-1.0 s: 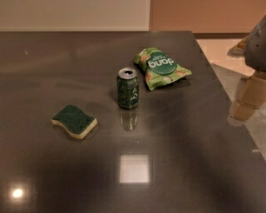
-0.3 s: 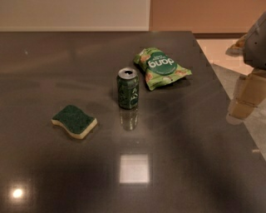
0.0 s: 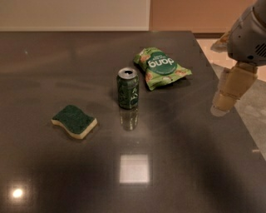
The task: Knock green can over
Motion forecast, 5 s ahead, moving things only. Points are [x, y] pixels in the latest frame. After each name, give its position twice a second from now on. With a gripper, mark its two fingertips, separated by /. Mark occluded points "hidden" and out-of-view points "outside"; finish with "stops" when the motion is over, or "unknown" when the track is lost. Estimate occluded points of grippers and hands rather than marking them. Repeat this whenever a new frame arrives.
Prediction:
green soda can: [128, 89] [128, 89] [128, 89] [128, 89] [128, 89] [128, 89] [128, 89] [131, 87] [135, 82] [143, 87] [146, 93]
robot gripper: [217, 113]/[212, 48] [187, 106]/[183, 47] [156, 105]/[151, 51] [138, 105]/[136, 55] [128, 103]/[128, 58] [125, 101]/[126, 63] [123, 95]/[125, 72] [126, 91]/[127, 70] [131, 87]/[130, 64] [140, 93]/[136, 68] [143, 101]/[136, 76]

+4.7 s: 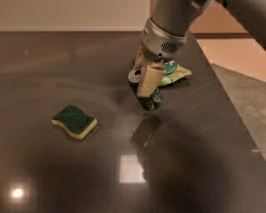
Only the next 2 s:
green soda can: [145, 89] [146, 96] [147, 99] [147, 102] [146, 103]
robot gripper: [142, 96]/[136, 70] [144, 103]/[135, 79] [145, 109]/[134, 86] [145, 113]/[134, 91] [144, 116]/[133, 95]

